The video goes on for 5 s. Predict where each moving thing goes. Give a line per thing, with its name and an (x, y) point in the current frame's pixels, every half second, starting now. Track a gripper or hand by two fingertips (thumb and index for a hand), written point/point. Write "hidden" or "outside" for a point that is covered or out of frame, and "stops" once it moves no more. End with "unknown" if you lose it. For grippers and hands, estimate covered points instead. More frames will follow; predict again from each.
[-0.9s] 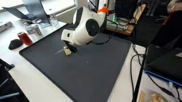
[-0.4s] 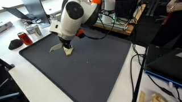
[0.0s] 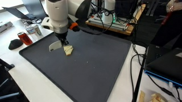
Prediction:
white scraper blade with markers: (56, 46) (55, 45) (54, 46) (53, 46) (52, 46) (51, 46) (53, 45) (55, 41) (57, 36) (62, 34) (63, 32)
human hand: outside (175, 3)/(176, 6) (163, 3)/(165, 7) (157, 2)/(160, 5) outside outside outside outside outside outside outside
gripper: (63, 44)/(63, 44) (62, 43)/(62, 43) (61, 43)/(61, 44) (59, 44)/(60, 44) (58, 44)/(58, 44) (58, 45)/(58, 45) (59, 46)/(59, 46) (61, 43)/(61, 43) (64, 38)/(63, 38) (68, 36)/(68, 36) (69, 35)/(69, 35)

